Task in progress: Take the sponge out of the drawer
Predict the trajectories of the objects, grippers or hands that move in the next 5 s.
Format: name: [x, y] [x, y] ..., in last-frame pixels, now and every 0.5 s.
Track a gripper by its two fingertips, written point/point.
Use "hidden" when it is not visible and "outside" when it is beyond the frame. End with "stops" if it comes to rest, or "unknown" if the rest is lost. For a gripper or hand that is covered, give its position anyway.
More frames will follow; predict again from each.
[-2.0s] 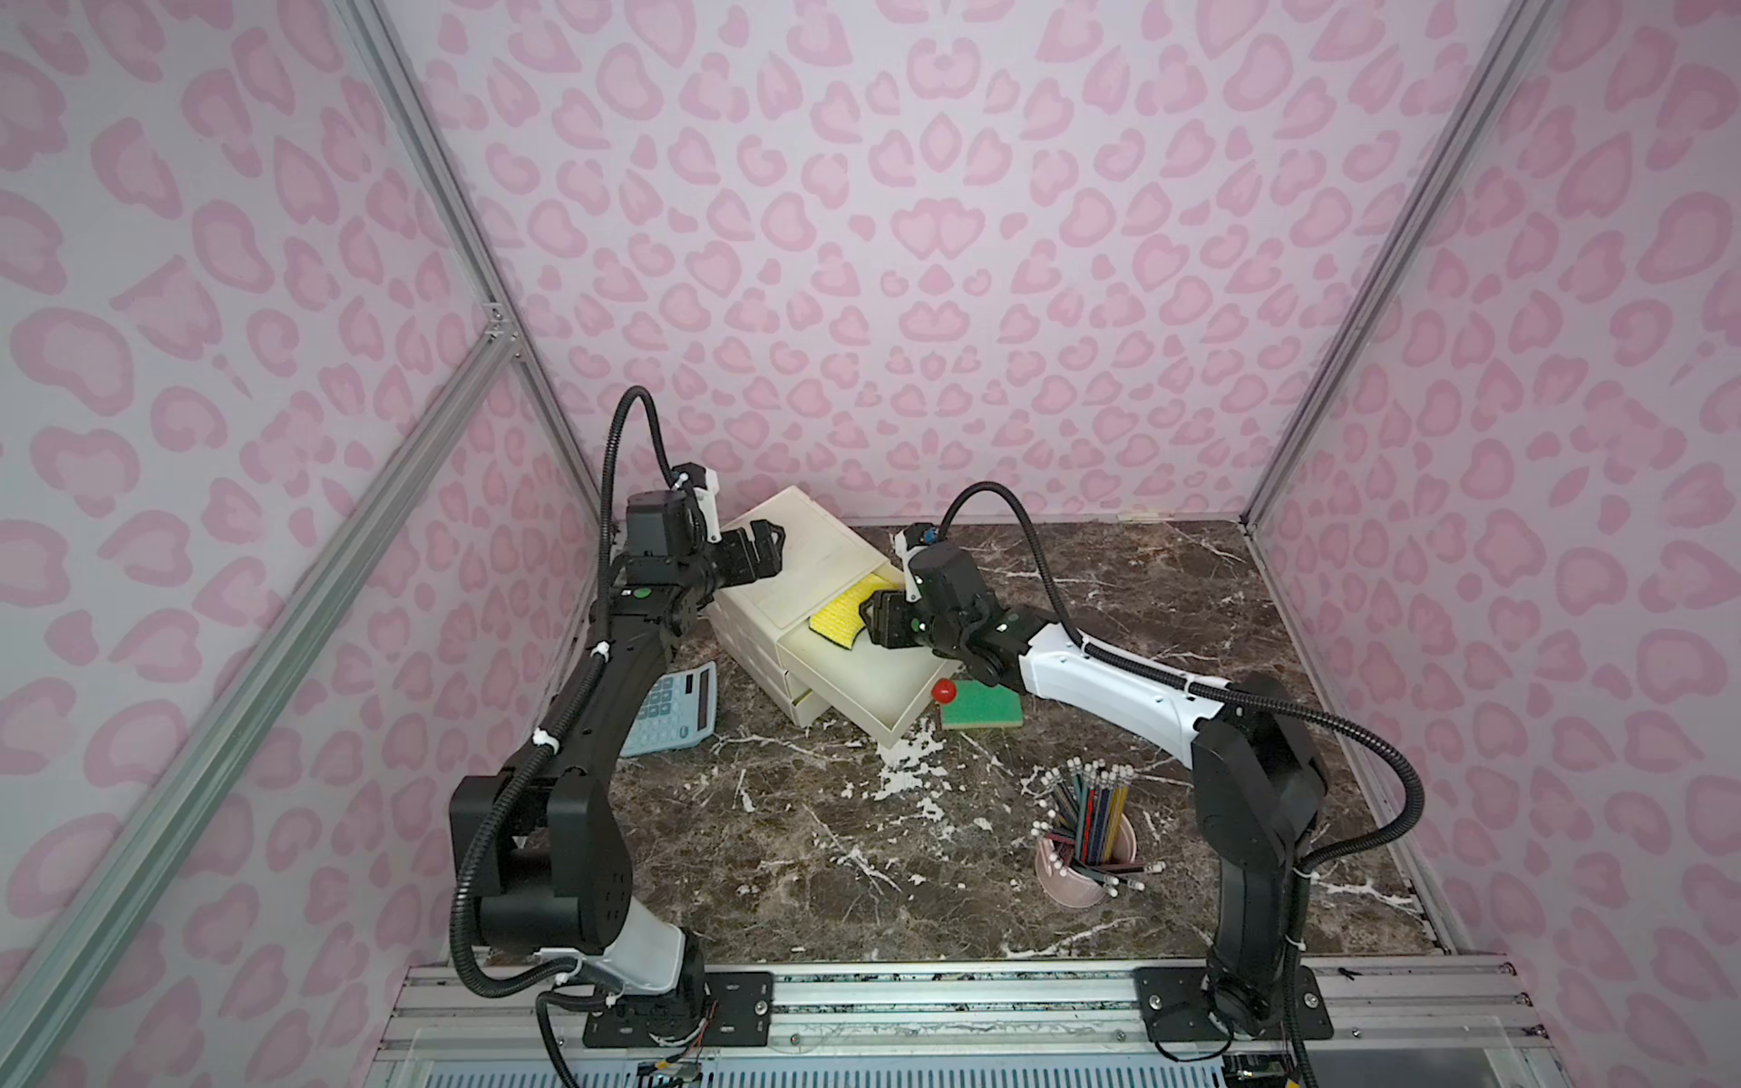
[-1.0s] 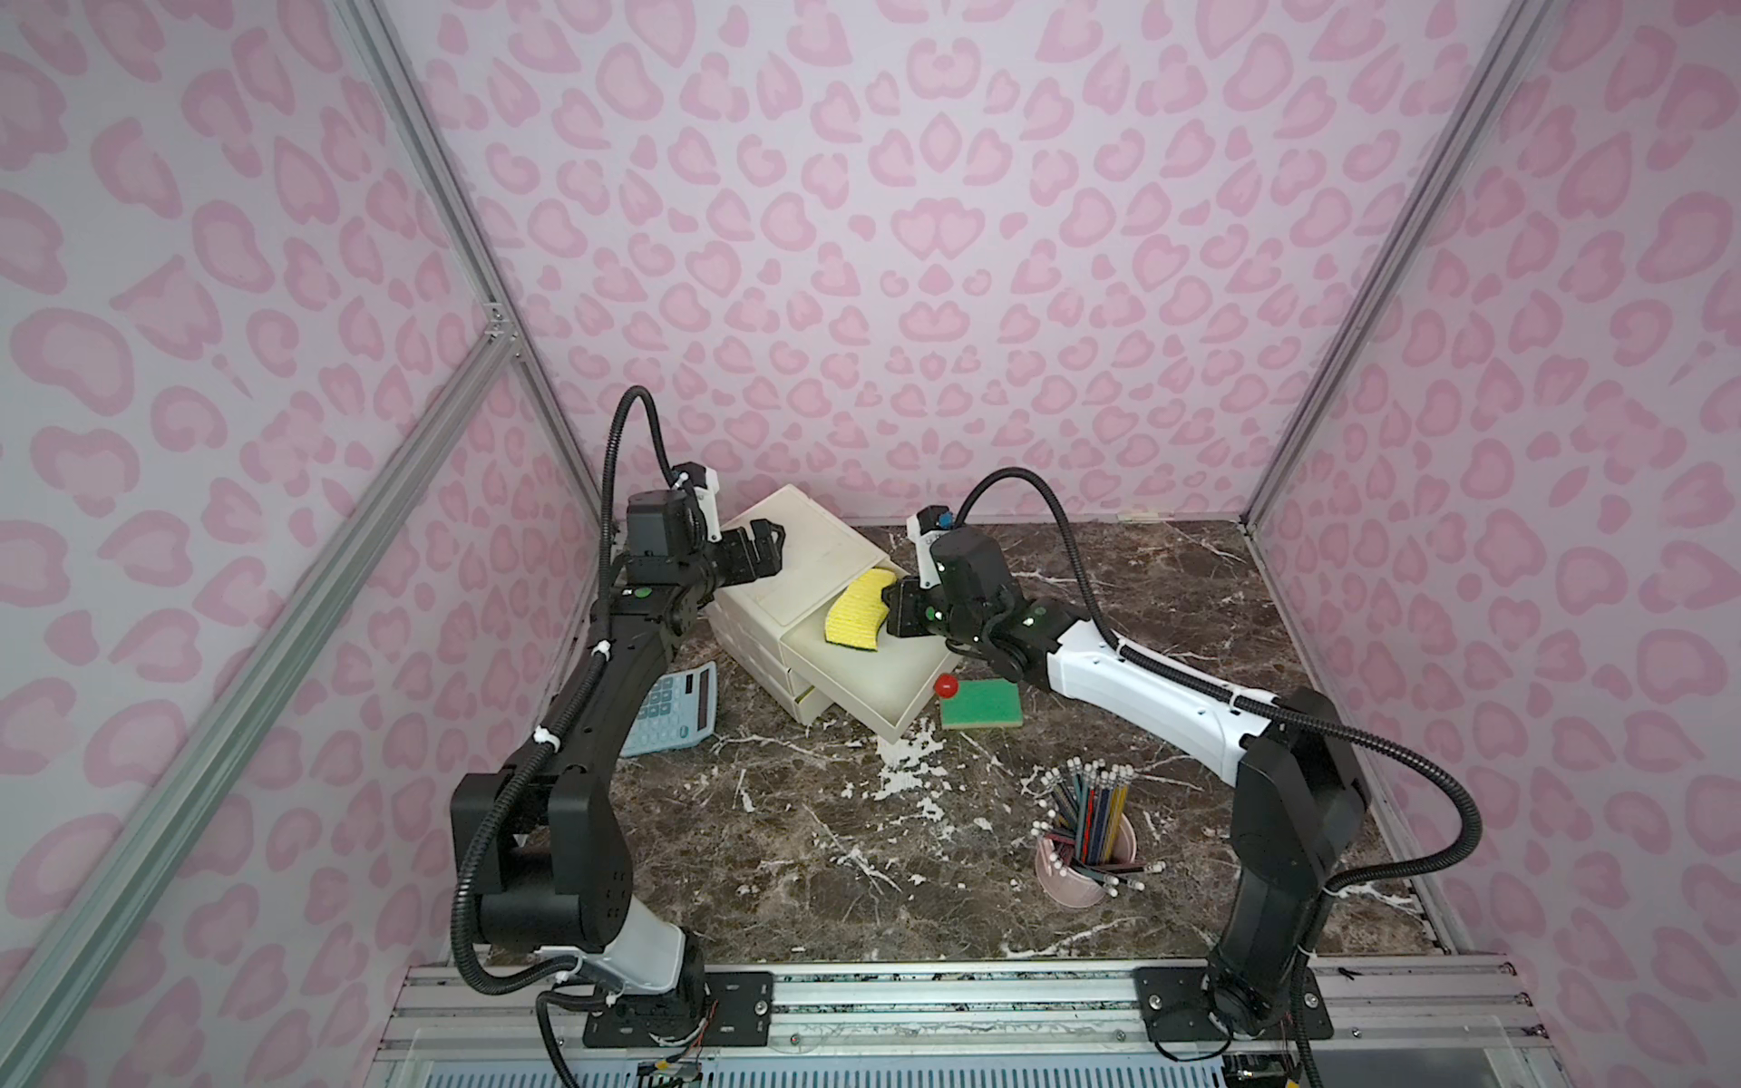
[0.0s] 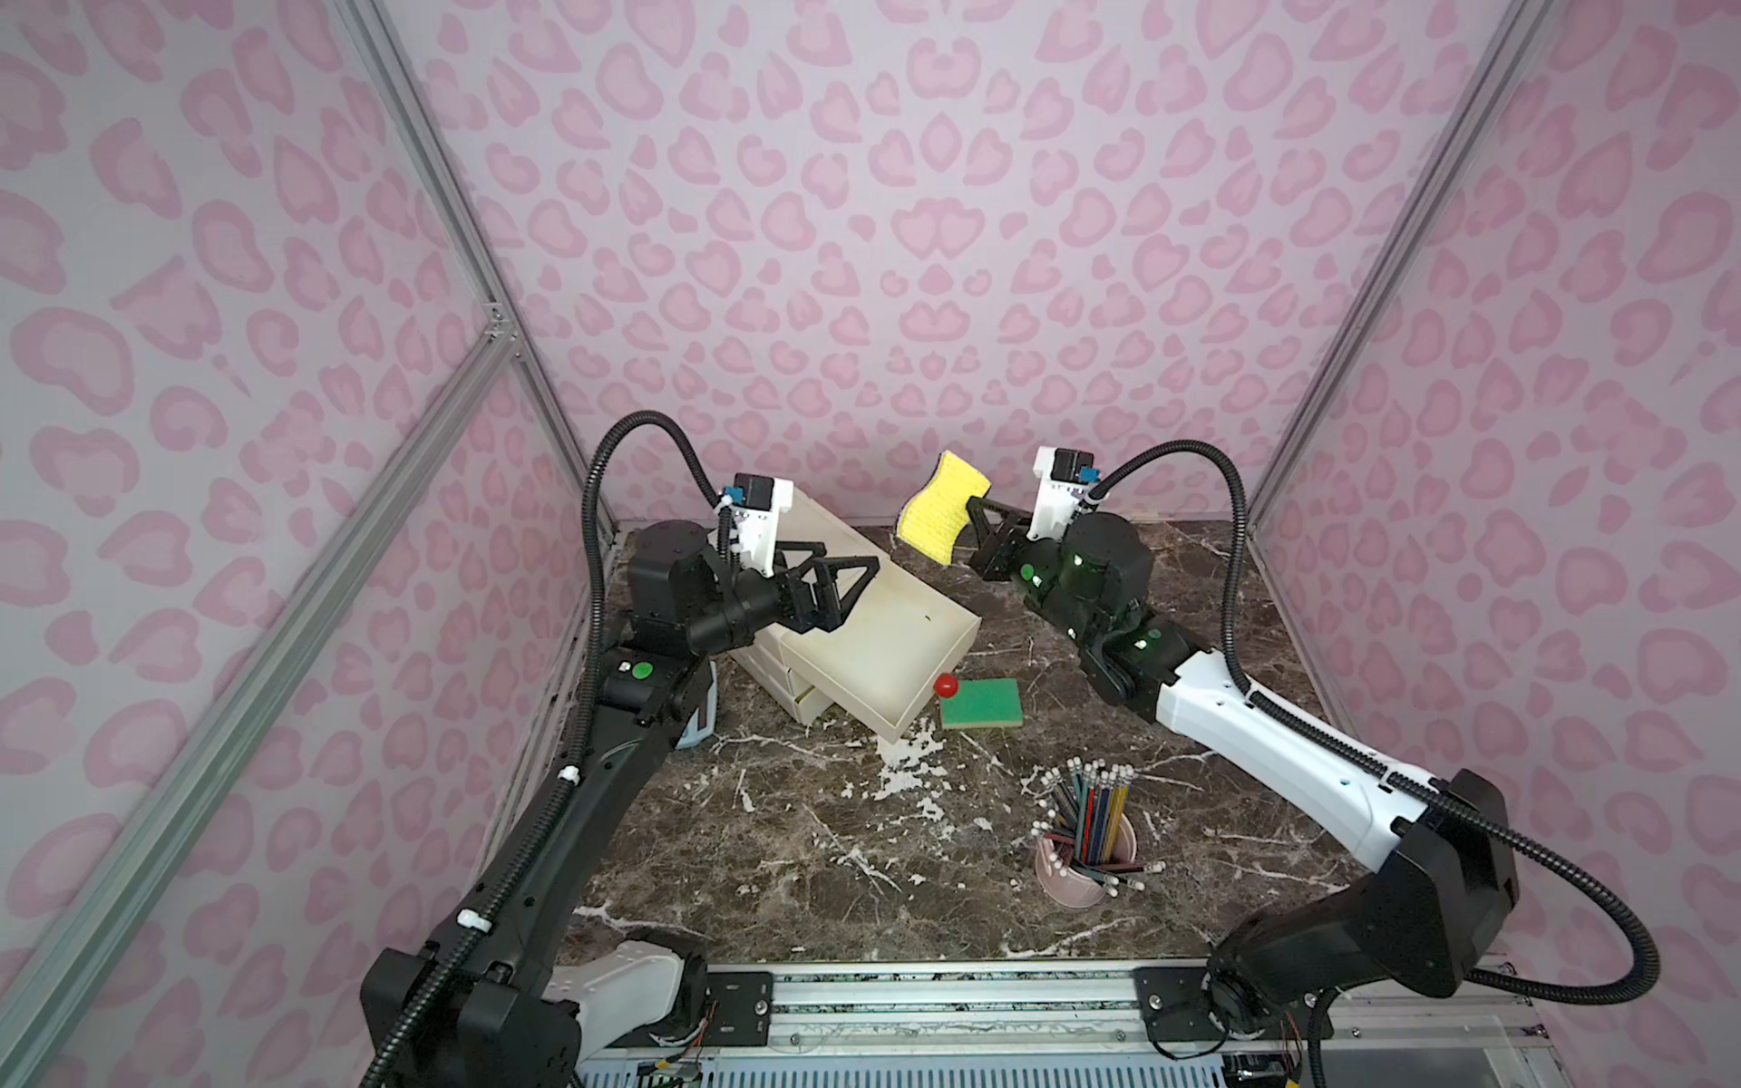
bright yellow wavy sponge: [944, 509] [920, 513] [917, 519] [924, 541] [930, 597] [930, 626] [936, 627] [968, 601] [1000, 575] [1042, 618] [1075, 666]
robot's left gripper: [825, 546]/[876, 562] [864, 524]/[914, 539] [889, 518]/[908, 523] [898, 522]/[902, 524] [913, 591]/[915, 594] [918, 614]/[920, 618] [920, 621]/[921, 625] [909, 605]/[922, 625] [834, 556]/[886, 591] [820, 558]/[874, 583] [810, 565]/[867, 588]
robot's right gripper: [972, 501]/[973, 501] [942, 505]/[942, 505] [937, 517]/[940, 518] [959, 514]/[984, 511] [996, 589]/[1023, 561] [974, 628]/[986, 594] [961, 622]/[965, 607] [963, 616]/[963, 615] [1028, 580]/[1029, 579] [1122, 607]/[1124, 607] [1105, 670]/[1106, 670]

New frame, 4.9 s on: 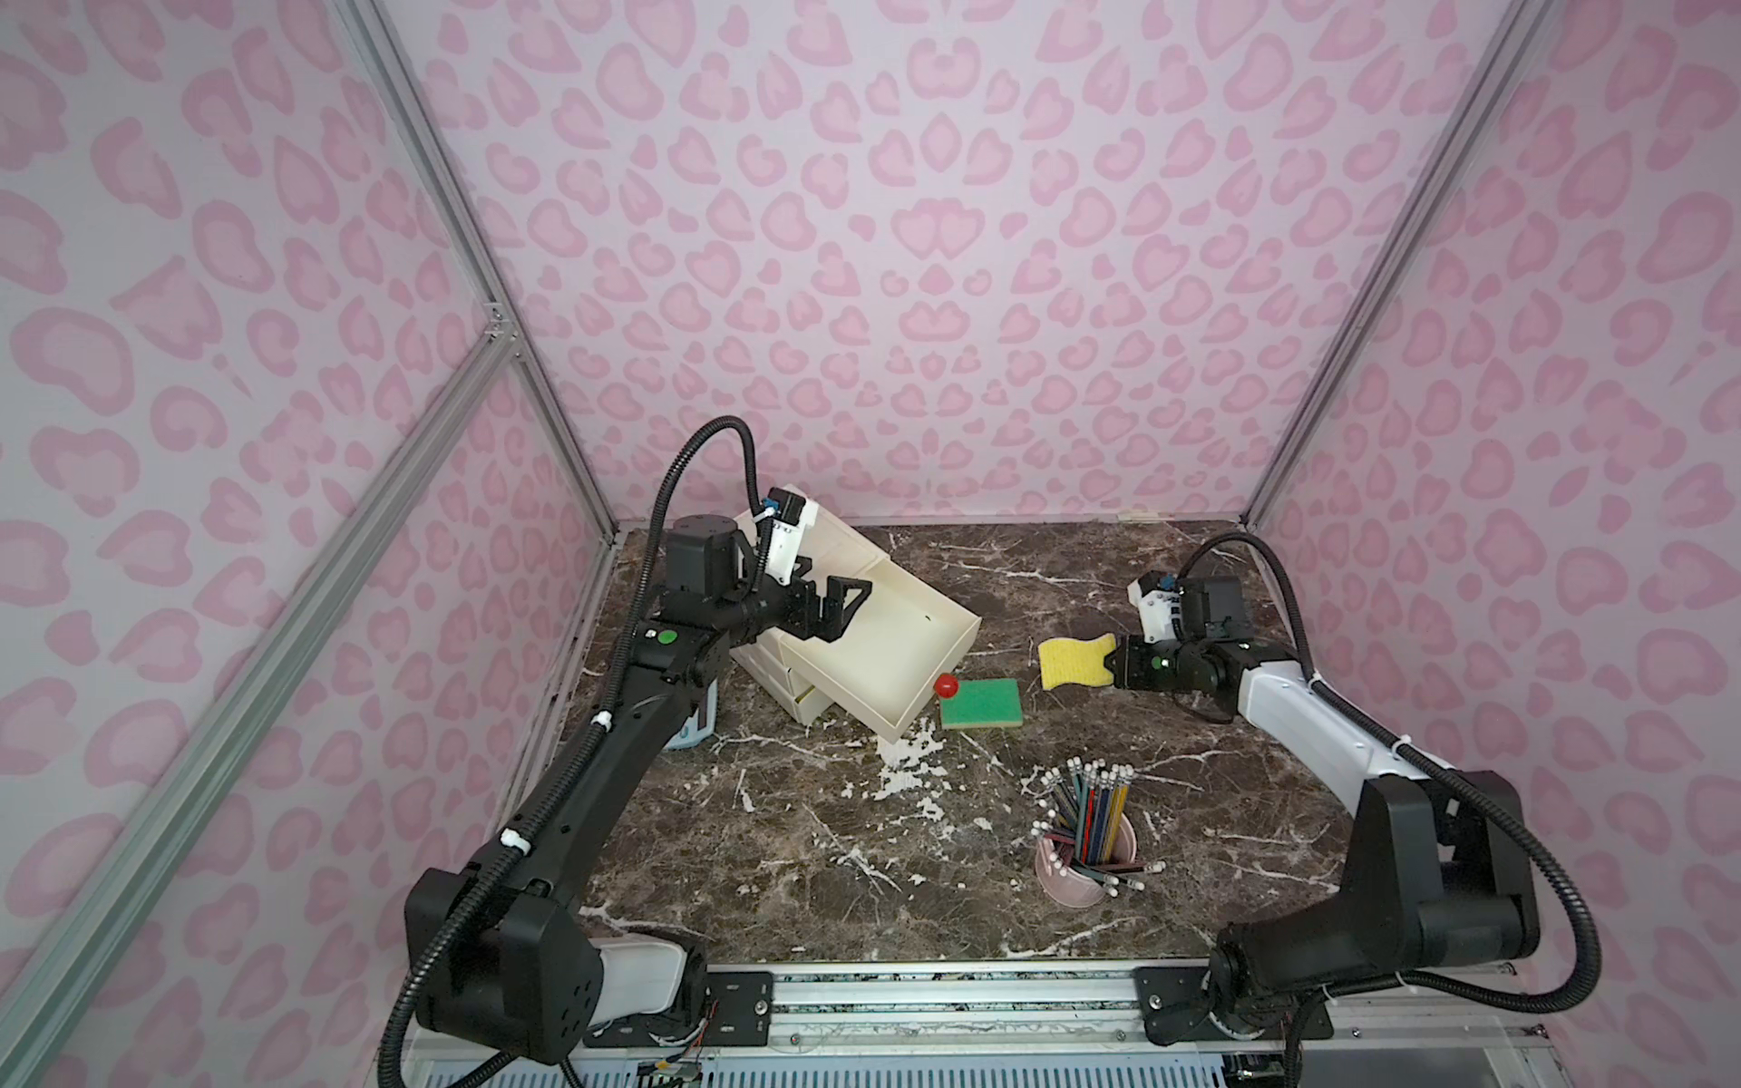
bright yellow wavy sponge: [1077, 661] [1068, 685] [1069, 695] stops
cream drawer with red knob: [876, 647] [876, 647] [876, 647] [876, 647] [876, 647] [876, 647] [876, 647] [876, 647] [875, 647] [862, 636] [812, 593]
robot's left gripper: [812, 562]/[869, 586] [807, 564]/[864, 586] [801, 565]/[860, 586] [801, 566]/[860, 587] [801, 568]/[860, 589] [802, 568]/[860, 589] [803, 569]/[861, 591] [761, 512]/[823, 514] [734, 496]/[791, 484] [748, 498]/[800, 487] [753, 496]/[804, 489]
robot's right gripper: [1106, 662]/[1108, 663] [1095, 687]/[1097, 687] [1100, 695]/[1101, 695] [1100, 708]/[1101, 708] [1102, 710]/[1107, 711] [1100, 709]/[1120, 710] [1091, 670]/[1124, 671] [1004, 640]/[1038, 626] [976, 676]/[1016, 651] [944, 657]/[984, 635] [881, 616]/[919, 597]

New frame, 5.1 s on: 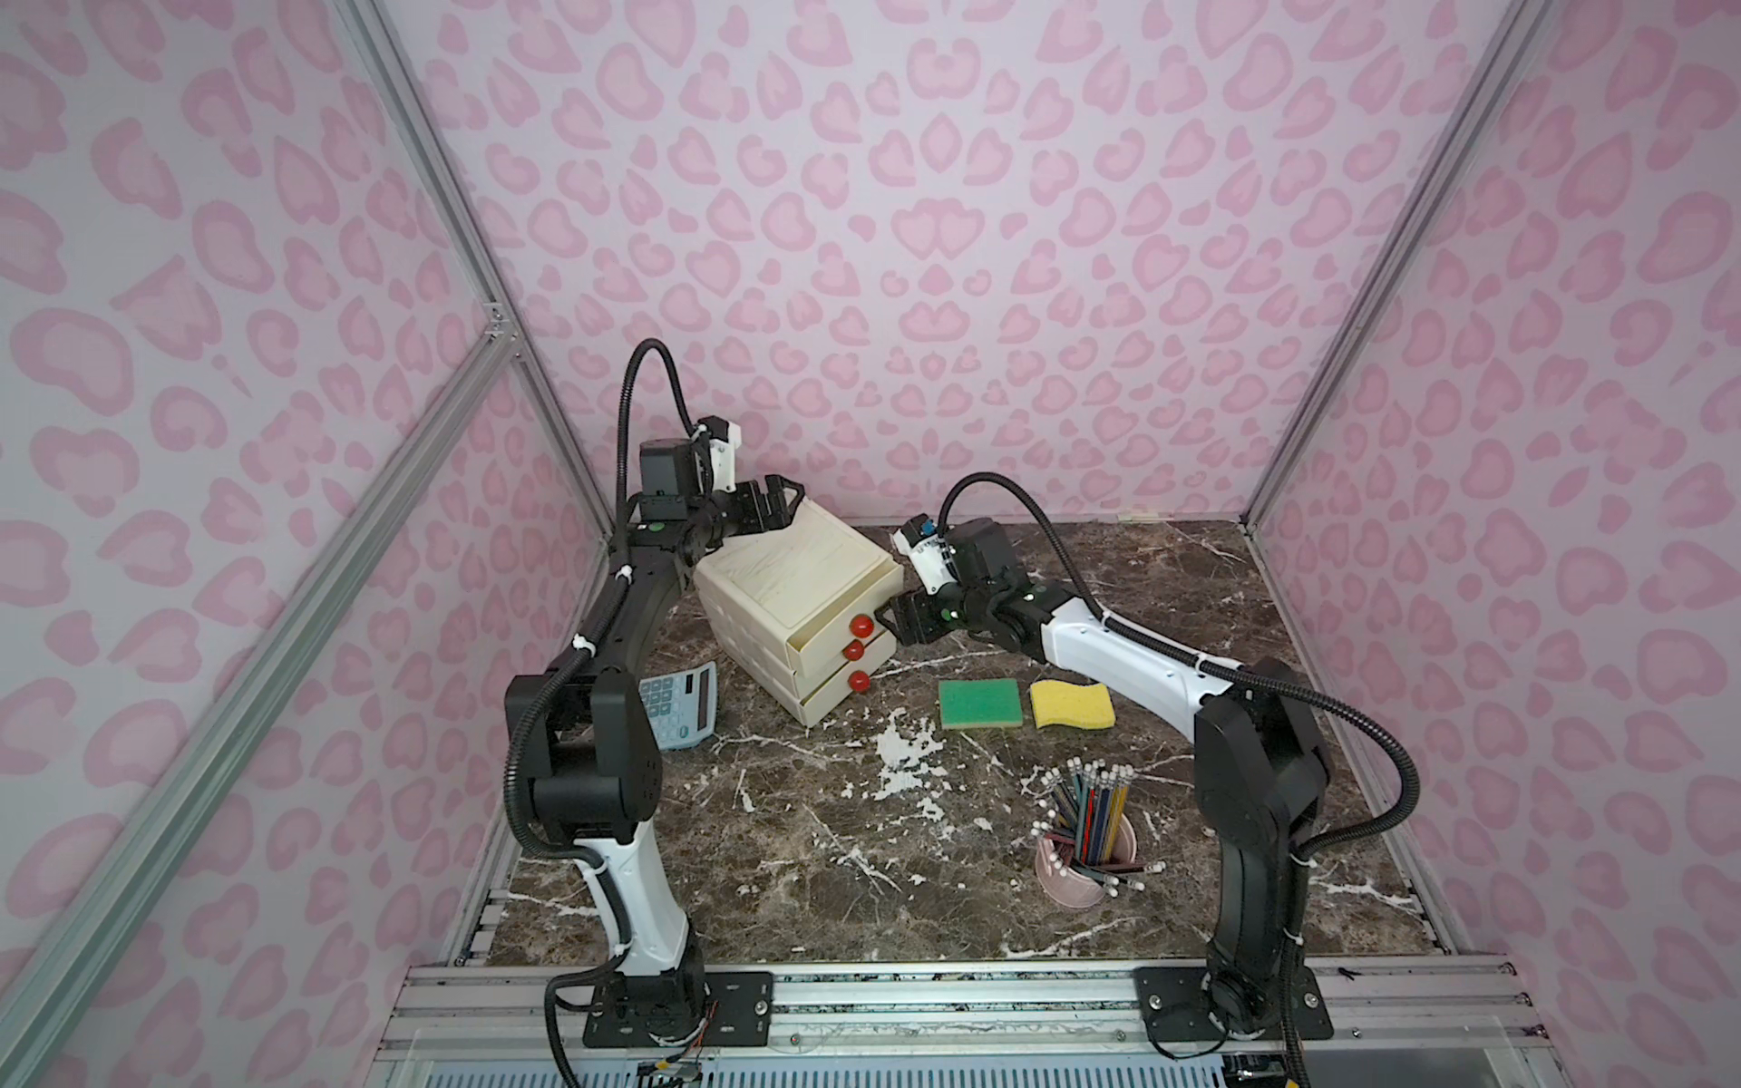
cream drawer cabinet: [800, 607] [797, 607] [767, 607] stops
cream drawer with red knob: [805, 588] [794, 579] [762, 577] stops
cream drawer with red knob: [800, 612] [800, 612] [770, 612] stops
robot's left gripper: [754, 498]/[804, 491] [751, 500]/[803, 493] [738, 509]/[793, 499] [728, 509]/[783, 499] stops
robot's right gripper: [876, 615]/[914, 595] [855, 614]/[893, 594] [810, 617]/[845, 596] [823, 628]/[859, 602] [790, 652]/[822, 631] [788, 662]/[824, 641] [796, 673]/[832, 652] [799, 665]/[830, 648] [785, 649]/[811, 633] [784, 656]/[807, 643] [784, 651]/[800, 642]

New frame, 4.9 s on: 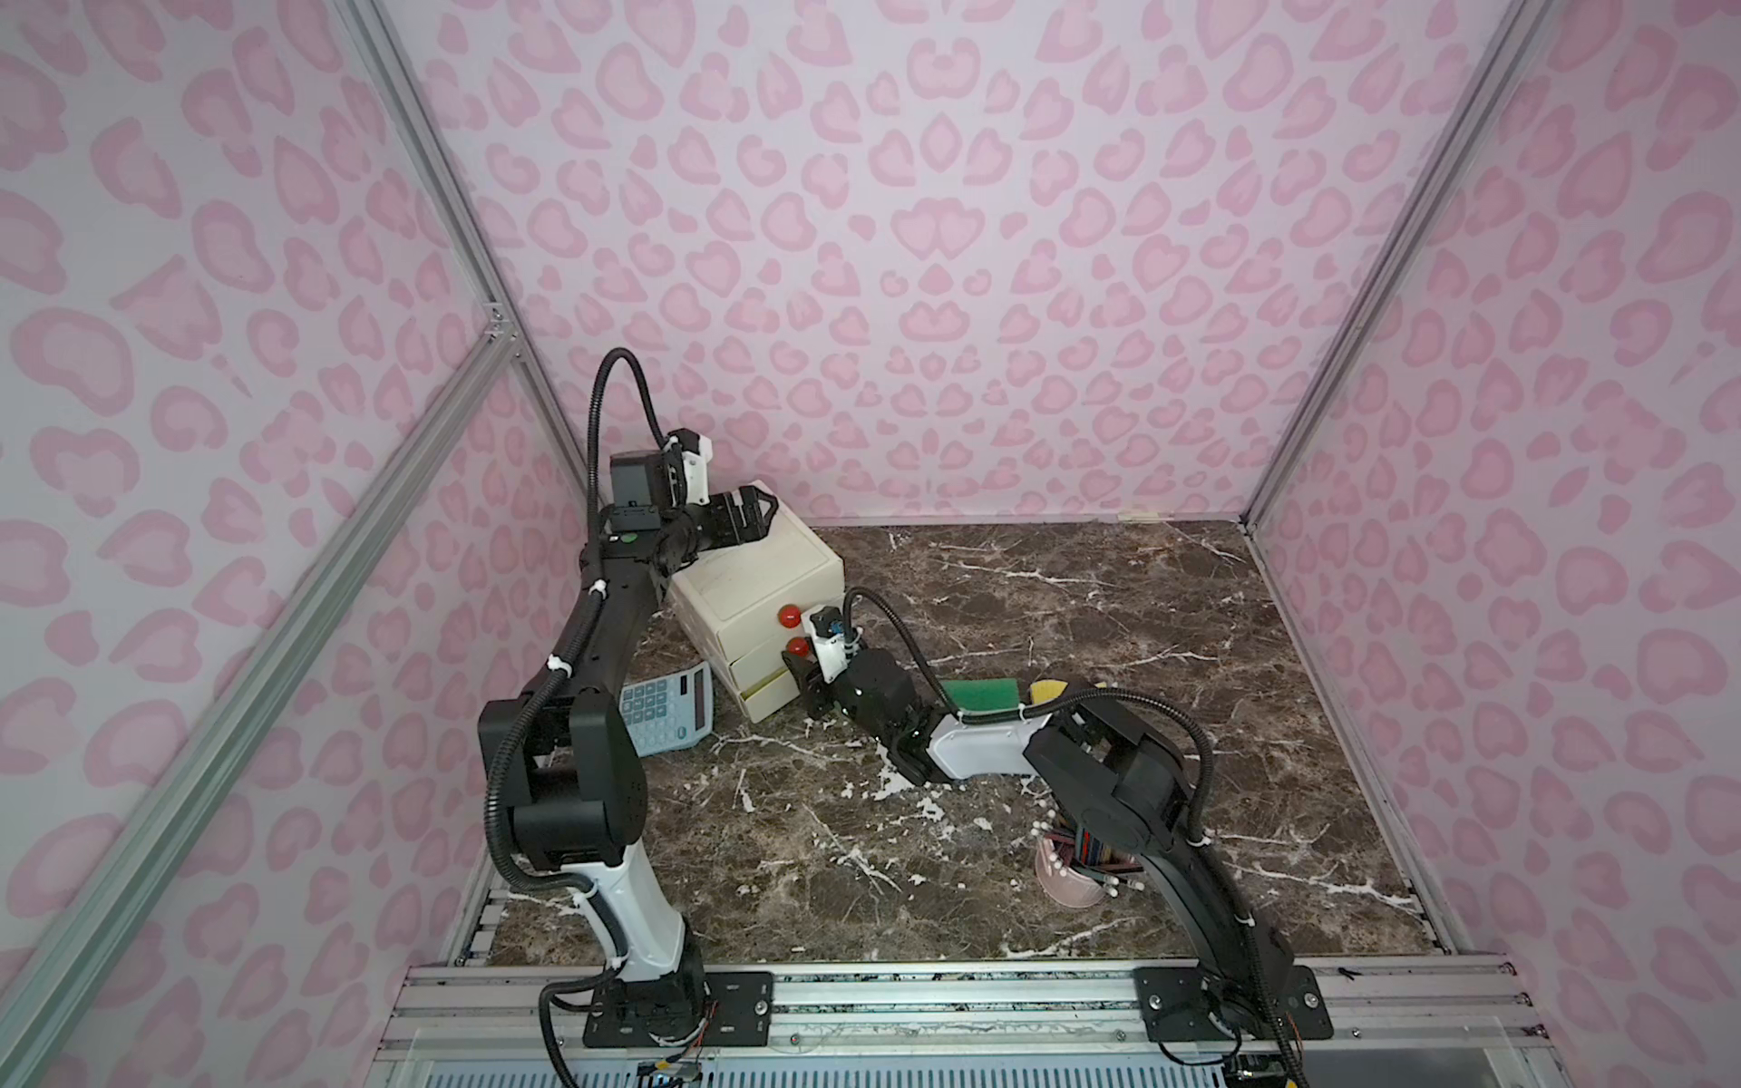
pale yellow sponge: hidden hidden [824, 645] [843, 665] [859, 683] stops
cream drawer with red knob: [762, 609] [767, 615] [789, 634] [808, 655] [820, 667] stops
robot's right gripper: [783, 654]/[803, 641] [796, 659]/[812, 649] [828, 679]/[844, 669] [851, 711]/[866, 701] [870, 729]/[886, 719] [858, 723]/[896, 696] [828, 638]/[860, 617] [821, 675]/[847, 654] [809, 633]/[838, 622] stops

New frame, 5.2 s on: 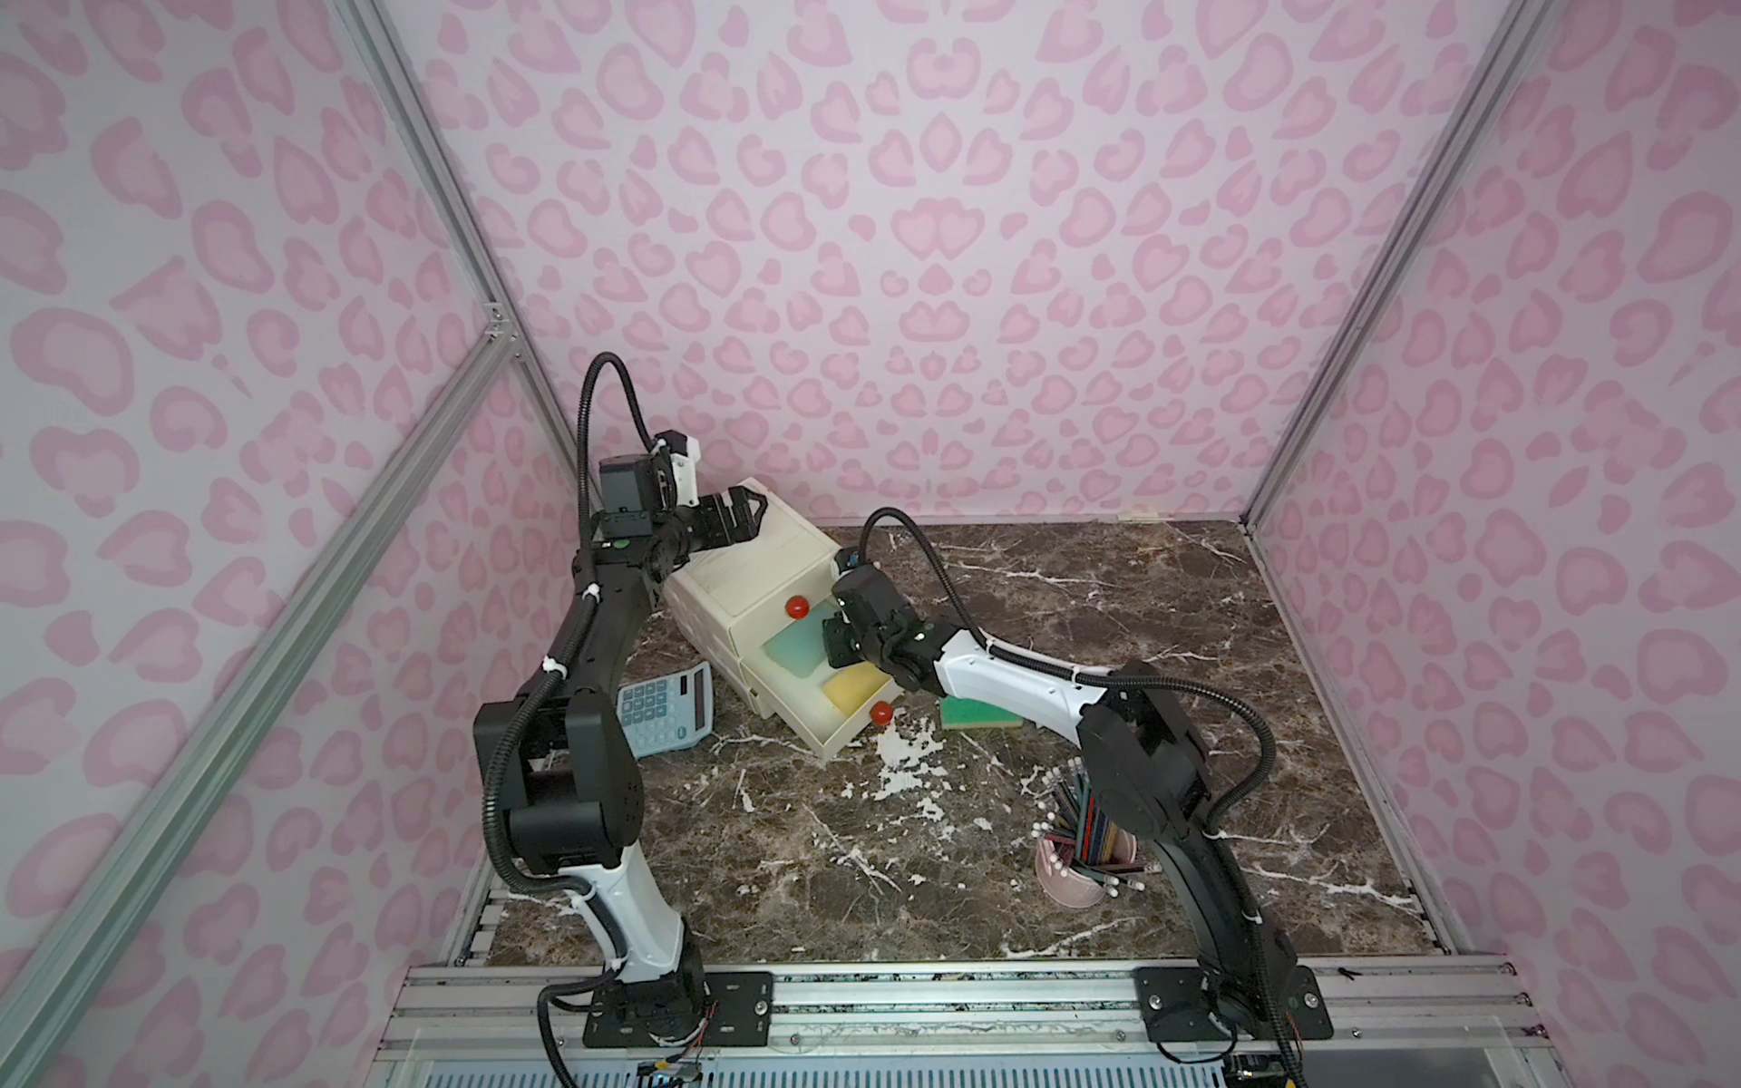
light teal sponge: [808, 639] [824, 639] [852, 626] [846, 590] [917, 552] [922, 541] [919, 542] [916, 543] [919, 560] [928, 585] [930, 598]
robot's left gripper: [711, 512]/[766, 501] [710, 517]/[765, 505] [704, 516]/[760, 504] [737, 531]/[792, 523] [832, 551]/[882, 555] [874, 549]/[915, 553] [901, 546]/[914, 547] [902, 543]/[905, 543] [909, 564]/[912, 565] [918, 586]/[920, 588] [918, 596]/[920, 598]
robot's right gripper: [833, 627]/[837, 626] [855, 625]/[856, 625] [883, 611]/[884, 611] [884, 575]/[885, 575] [952, 548]/[953, 548] [960, 540]/[961, 540] [951, 547]/[952, 547] [938, 540]/[960, 543] [959, 569]/[978, 550] [957, 613]/[968, 587] [982, 601]/[993, 576]

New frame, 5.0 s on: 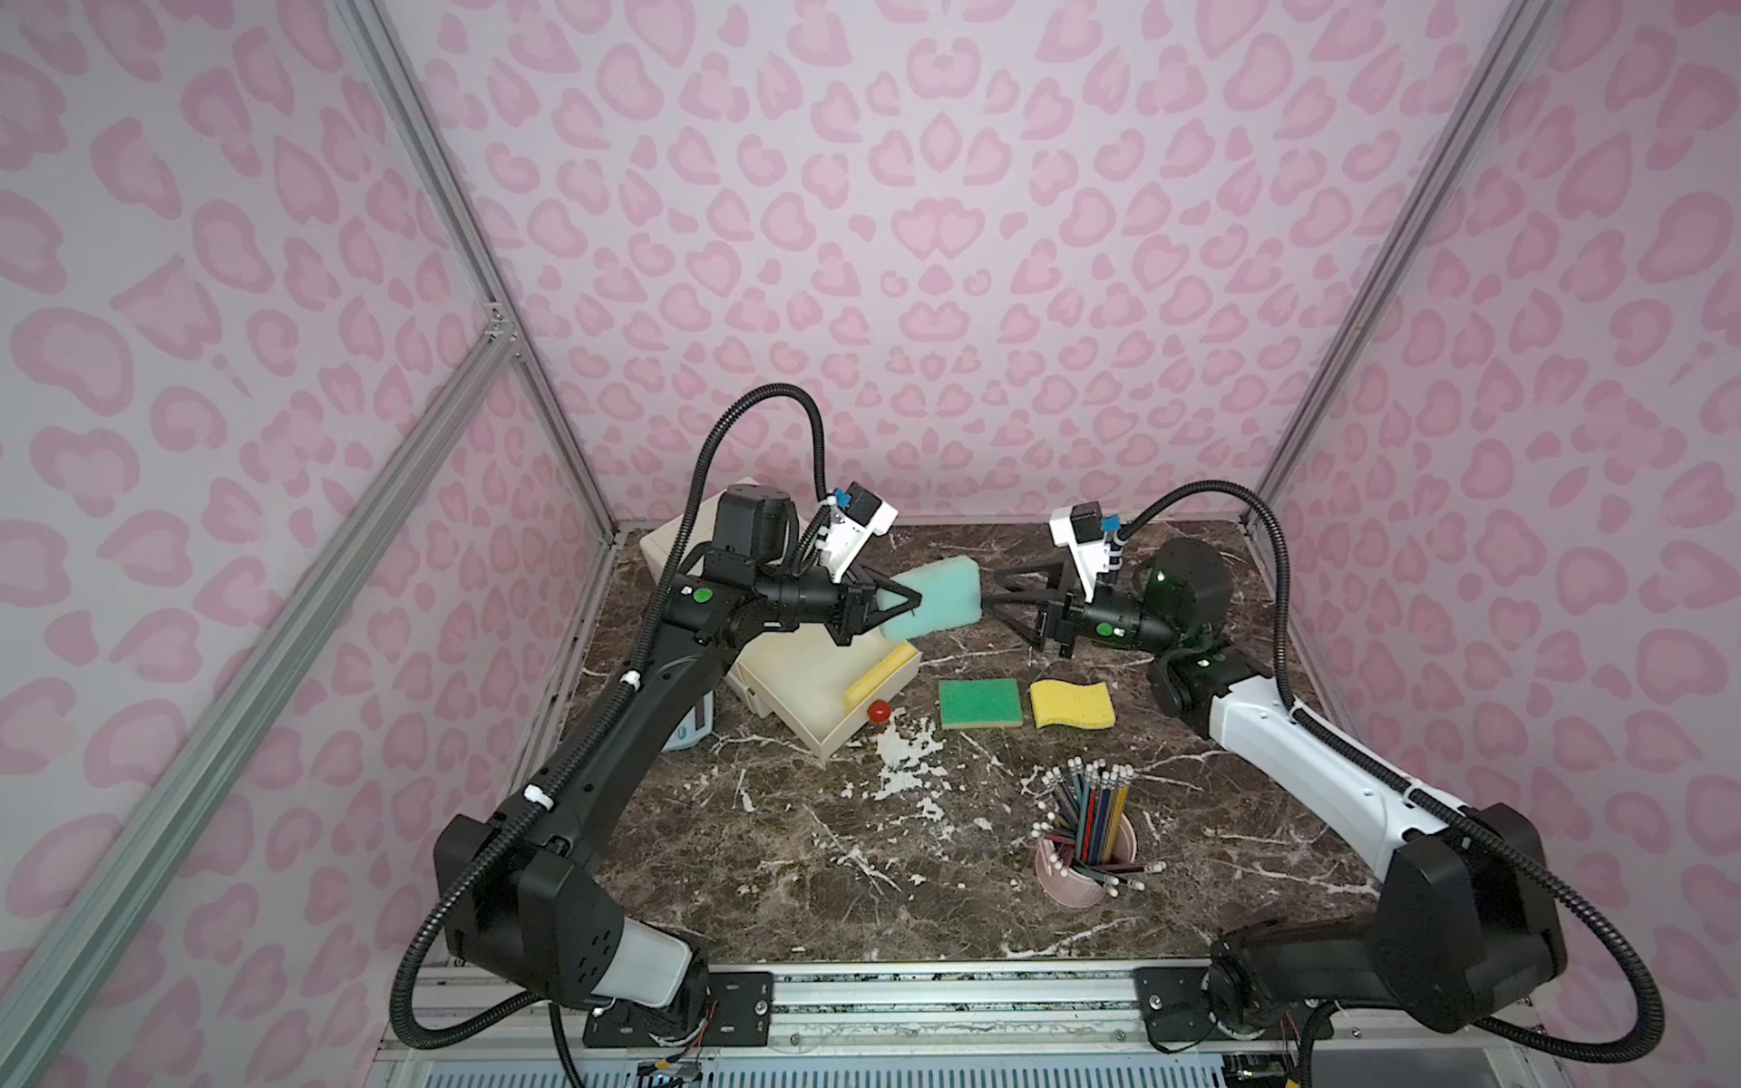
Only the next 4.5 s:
light teal sponge: [930, 598] [936, 604] [947, 599] [963, 625] [980, 693] [991, 745] [986, 762] stops
robot's left gripper: [918, 596]/[920, 598] [927, 604]/[928, 606] [922, 604]/[928, 610] [892, 587]/[933, 624] [867, 579]/[911, 612] stops
robot's right gripper: [982, 601]/[993, 576] [964, 607]/[967, 586] [962, 598]/[962, 596] [1013, 587]/[1014, 587] [1023, 697]/[1023, 697] [1013, 736]/[1014, 737] [1005, 755]/[1006, 755] [1010, 761]/[1017, 762] stops

